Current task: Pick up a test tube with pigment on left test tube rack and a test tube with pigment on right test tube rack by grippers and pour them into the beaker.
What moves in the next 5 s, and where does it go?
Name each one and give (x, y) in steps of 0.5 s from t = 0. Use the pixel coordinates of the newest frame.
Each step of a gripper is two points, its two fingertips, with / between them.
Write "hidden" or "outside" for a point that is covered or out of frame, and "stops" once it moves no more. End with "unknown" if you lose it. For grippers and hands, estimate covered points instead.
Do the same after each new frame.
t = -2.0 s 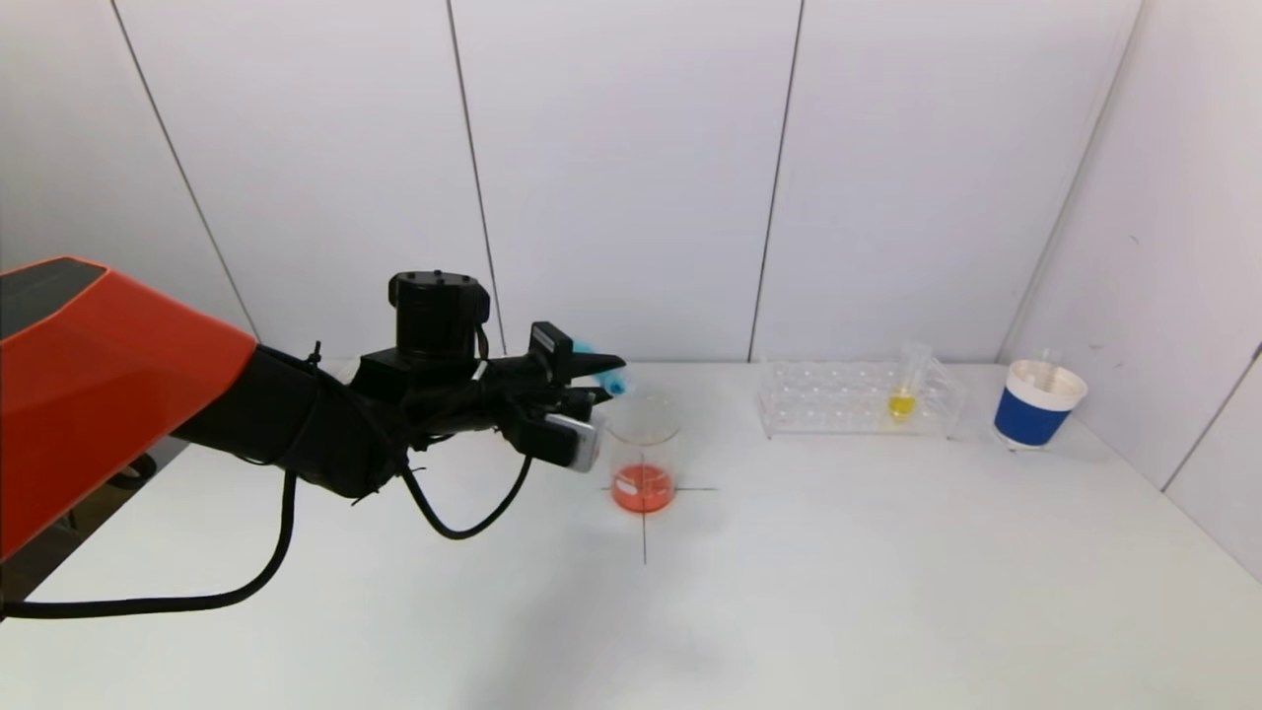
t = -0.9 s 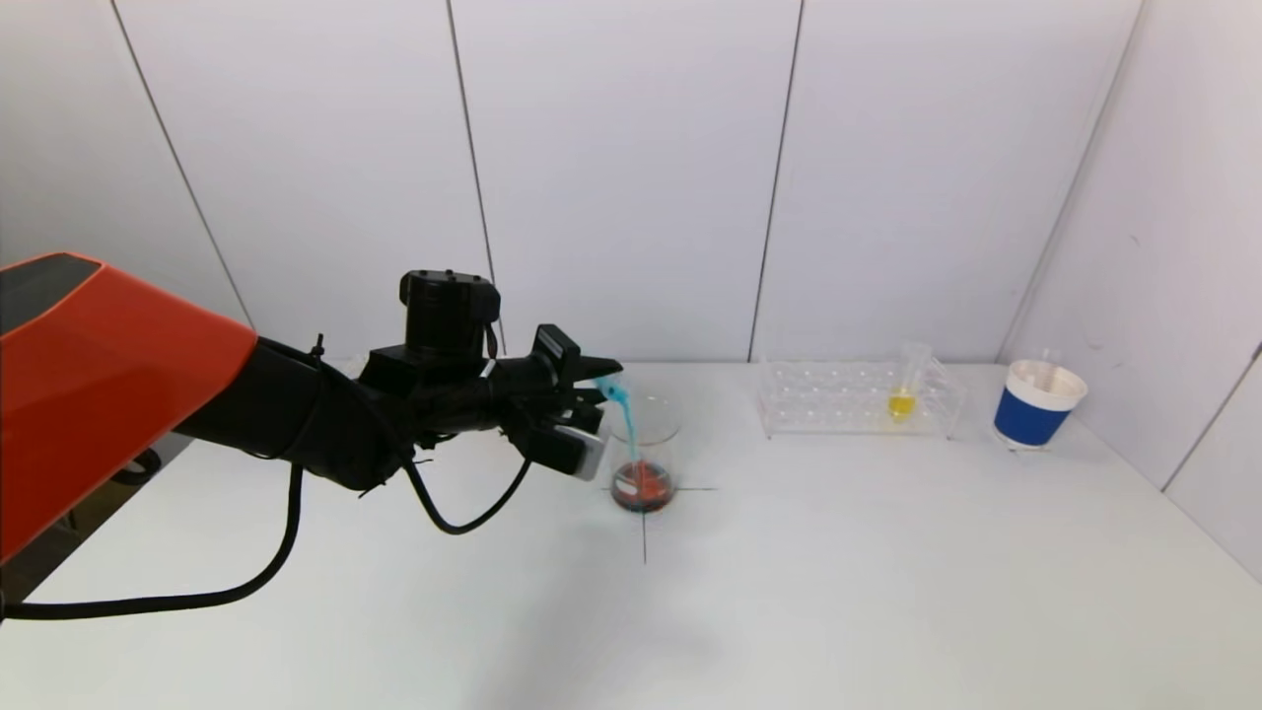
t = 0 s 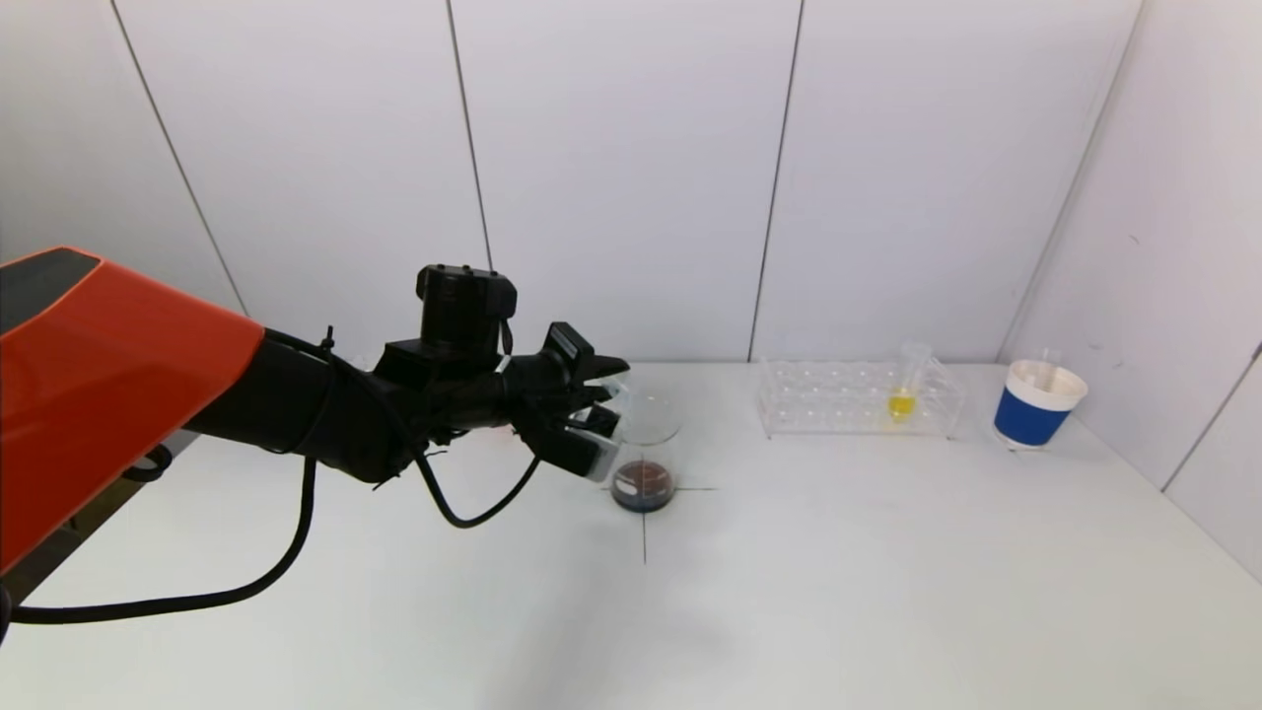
clear test tube for blue pigment: (601, 371) (601, 367) (603, 365) (603, 365) (602, 355) (601, 344) (597, 327) (589, 309) (569, 277) (532, 243) (481, 219)
robot's left gripper: (622, 359)/(615, 376) (620, 353)/(612, 370) (623, 351)/(615, 367) (624, 351)/(616, 367) (616, 341)/(609, 358) (612, 325)/(609, 345) (610, 310)/(611, 331) (602, 299)/(607, 320) (578, 253)/(590, 272) (536, 203)/(554, 215) (478, 171)/(498, 179)

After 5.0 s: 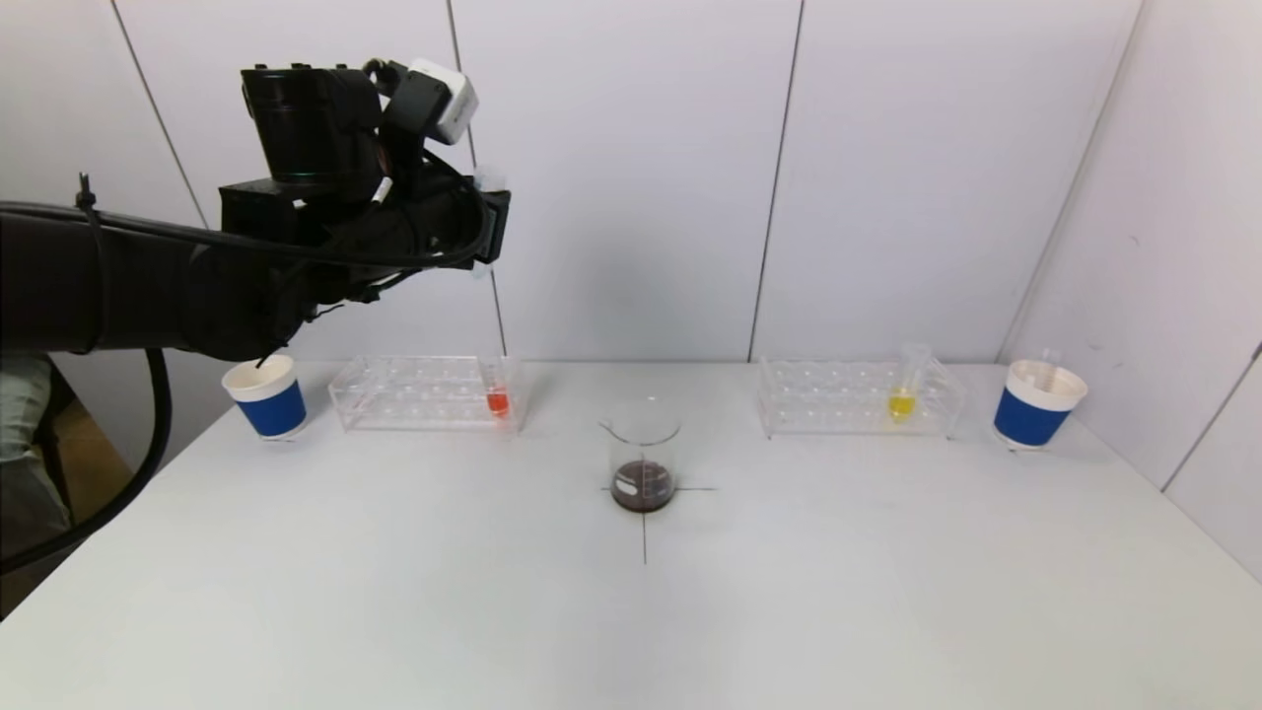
clear test tube for blue pigment: (481, 219) (396, 212) (347, 215) (286, 230) (258, 251) (242, 275) (244, 303) (249, 328) (255, 350) (261, 369) (265, 378)
robot's left gripper: (478, 171)/(498, 179) (383, 160)/(404, 164) (322, 167)/(344, 169) (263, 184)/(284, 186) (228, 205)/(249, 206) (204, 230)/(225, 230) (209, 254)/(230, 252) (215, 282)/(235, 280) (219, 308)/(238, 306) (227, 324)/(246, 322) (232, 335)/(250, 333)

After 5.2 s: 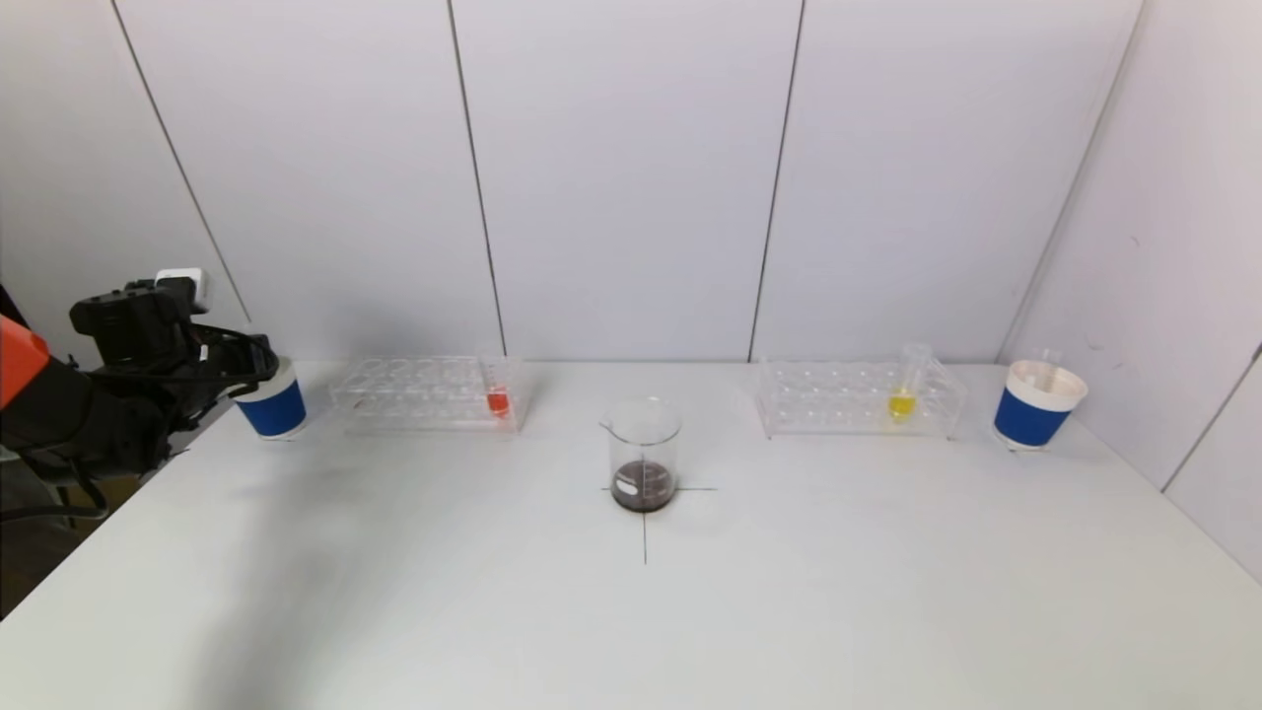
robot's left gripper: (232, 335)/(251, 333) (234, 334)/(254, 332) (211, 336)/(274, 328) (199, 337)/(283, 327) (178, 313)/(267, 303) (139, 273)/(241, 263) (65, 279)/(187, 265) outside/(140, 363) outside/(25, 596) outside outside

